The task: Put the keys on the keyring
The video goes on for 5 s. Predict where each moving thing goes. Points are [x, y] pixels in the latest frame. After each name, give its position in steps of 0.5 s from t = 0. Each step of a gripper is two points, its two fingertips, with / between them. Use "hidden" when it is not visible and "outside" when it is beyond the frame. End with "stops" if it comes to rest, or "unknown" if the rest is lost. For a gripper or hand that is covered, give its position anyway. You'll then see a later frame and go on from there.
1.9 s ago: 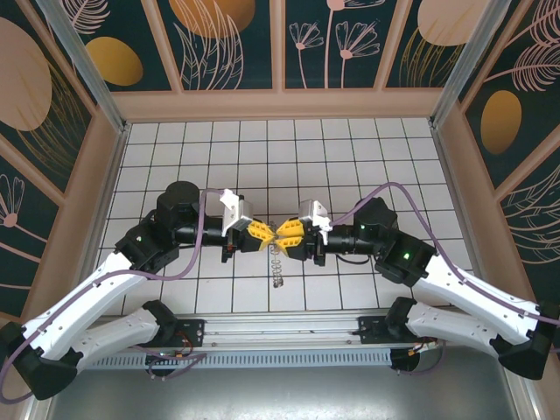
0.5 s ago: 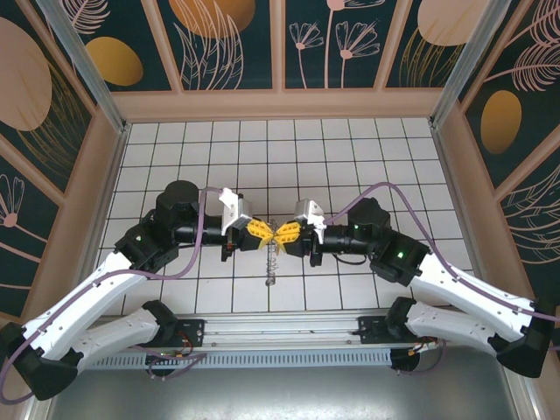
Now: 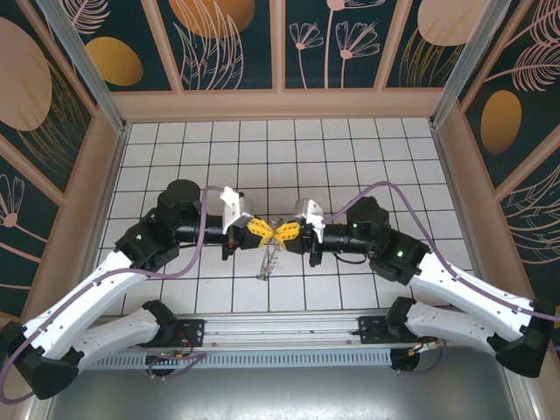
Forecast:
metal ring plate with keyrings: [272, 249] [274, 242] [275, 239] [275, 239] [273, 242] [272, 244] [274, 237] [274, 243] [271, 244] [278, 237] [278, 238]
key with yellow tag: [279, 242] [280, 233] [279, 233] [279, 234] [280, 235] [282, 236] [281, 232] [282, 235] [284, 235] [283, 226] [283, 227]
robot's left gripper: [272, 233]/[272, 233] [268, 221]/[270, 227] [272, 223]/[273, 228] [274, 227]/[274, 227] [275, 225]/[275, 225] [276, 226]/[276, 226] [276, 222]/[276, 222] [276, 227]/[276, 227] [279, 227]/[279, 227] [279, 219]/[280, 220] [278, 226]/[278, 226]
robot's right gripper: [276, 236]/[276, 235] [279, 228]/[279, 227] [278, 228]/[279, 228] [279, 229]/[279, 228] [279, 230]/[280, 226] [279, 229]/[279, 228] [278, 225]/[279, 224] [280, 230]/[280, 229] [281, 231]/[281, 229] [280, 222]/[281, 222] [281, 228]/[281, 228]

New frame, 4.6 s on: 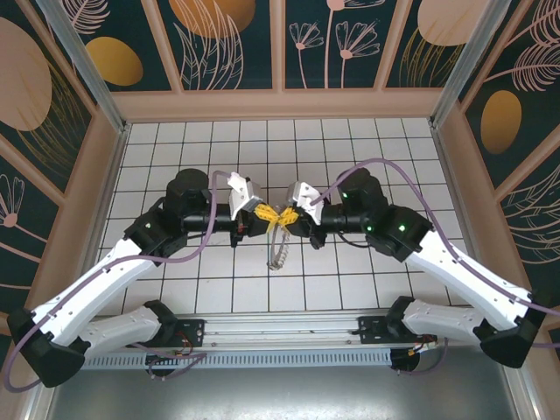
metal ring plate with keyrings: [278, 236] [278, 238] [278, 240] [278, 242] [272, 229] [276, 236] [270, 240] [260, 239] [251, 233] [253, 234] [259, 239]

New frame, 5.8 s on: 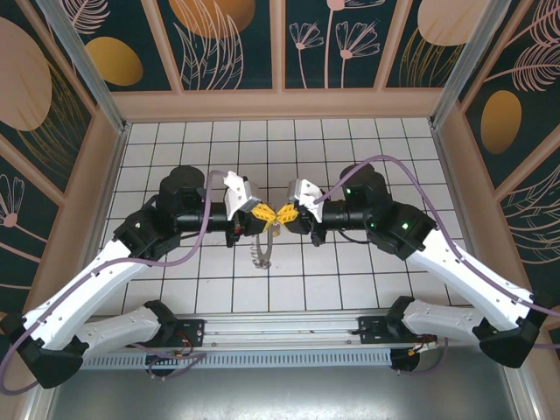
metal ring plate with keyrings: [263, 233] [270, 237] [269, 243] [280, 241] [279, 228] [274, 233] [269, 233] [268, 226] [269, 227] [271, 232] [273, 235]
key with yellow tag: [277, 228] [278, 231] [279, 233] [283, 231] [280, 223] [280, 223] [277, 223] [276, 217] [277, 217] [278, 220] [279, 222]

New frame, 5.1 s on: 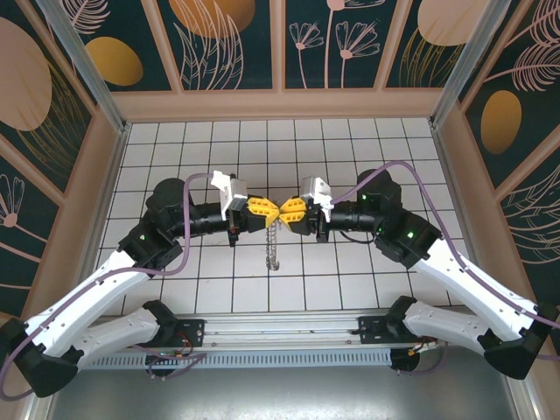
key with yellow tag: [279, 222] [279, 221] [279, 221] [279, 223] [283, 222] [283, 223] [282, 223] [282, 223] [287, 224] [291, 222] [292, 217]

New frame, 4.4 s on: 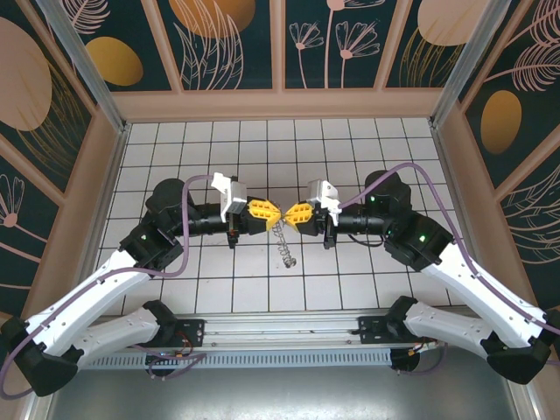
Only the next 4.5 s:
metal ring plate with keyrings: [280, 234] [280, 230] [288, 216] [285, 204] [275, 201] [276, 215] [285, 226] stops
key with yellow tag: [291, 223] [291, 218] [297, 205] [293, 200] [286, 196] [297, 214] [316, 233] [320, 237] stops
robot's left gripper: [280, 213]/[280, 213] [280, 209]/[280, 209] [276, 208]/[282, 221] [256, 200]/[270, 214] [239, 205]/[258, 216] [243, 205]/[267, 218] [247, 199]/[273, 214] [191, 181]/[221, 178] [145, 196]/[176, 184] [148, 197]/[180, 189]
robot's right gripper: [287, 218]/[287, 217] [288, 211]/[288, 211] [295, 200]/[295, 200] [289, 192]/[290, 192] [272, 178]/[273, 178] [296, 209]/[296, 209] [310, 221]/[317, 219] [348, 191]/[380, 189] [380, 191]/[410, 196] [380, 192]/[409, 197]

